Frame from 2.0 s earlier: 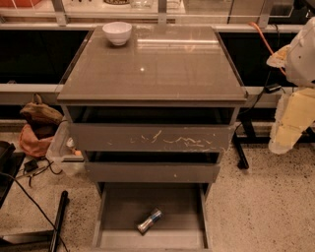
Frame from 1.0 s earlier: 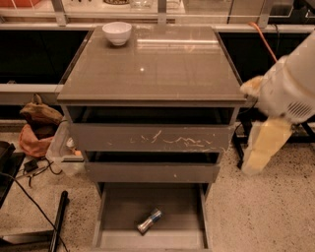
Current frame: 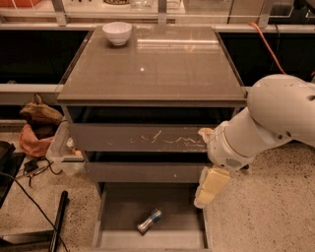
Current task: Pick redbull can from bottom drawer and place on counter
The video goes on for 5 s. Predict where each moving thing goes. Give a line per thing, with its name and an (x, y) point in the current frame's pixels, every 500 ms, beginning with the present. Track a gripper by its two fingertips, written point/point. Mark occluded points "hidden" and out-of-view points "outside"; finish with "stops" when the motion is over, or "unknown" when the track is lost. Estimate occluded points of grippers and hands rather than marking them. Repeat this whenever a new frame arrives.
robot gripper: (199, 205)/(200, 132) (186, 215)/(188, 144) (172, 226)/(177, 160) (159, 237)/(167, 178) (153, 241)/(162, 185) (147, 238)/(157, 186) (144, 235)/(153, 189) (146, 235)/(156, 193) (147, 236)/(157, 195) (149, 236)/(158, 198) (151, 236)/(159, 199)

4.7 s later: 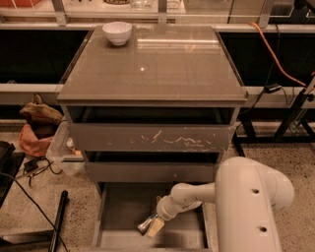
silver and blue Red Bull can: (150, 221) (150, 221) (150, 221) (150, 221) (150, 221) (149, 221) (147, 222) (147, 220) (151, 212) (151, 208) (152, 203)
robot gripper: (150, 236)/(158, 198) (151, 235)/(159, 199) (152, 235)/(159, 200) (150, 235)/(158, 201) (147, 238)/(155, 202) (146, 236)/(152, 206) (148, 230)/(151, 212) (151, 224)/(153, 213) (155, 216)/(158, 205) (156, 212)/(160, 200) (156, 208)/(161, 196)

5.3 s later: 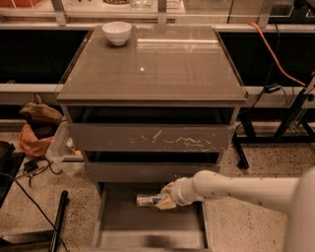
silver and blue Red Bull can: (152, 200) (155, 188) (157, 179) (155, 157) (150, 132) (148, 116) (151, 110) (161, 83) (165, 75) (166, 76) (167, 77)
robot gripper: (157, 205)/(161, 192) (159, 194)/(166, 179) (161, 187)/(169, 170) (160, 166)/(167, 146) (156, 141)/(163, 120) (154, 125)/(161, 103) (156, 119)/(163, 97) (167, 92)/(173, 71) (170, 84)/(177, 64) (171, 84)/(177, 66) (171, 85)/(177, 69)

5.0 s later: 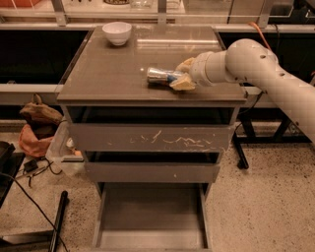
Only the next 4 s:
silver and blue Red Bull can: (167, 77) (168, 76) (168, 75) (171, 64) (172, 63) (171, 65) (171, 64) (172, 64) (172, 62)
robot gripper: (171, 85)/(177, 69) (171, 85)/(177, 68) (172, 83)/(178, 66) (171, 87)/(189, 52) (171, 88)/(192, 46) (171, 88)/(193, 45) (172, 91)/(195, 42) (178, 90)/(201, 33) (190, 82)/(216, 10)

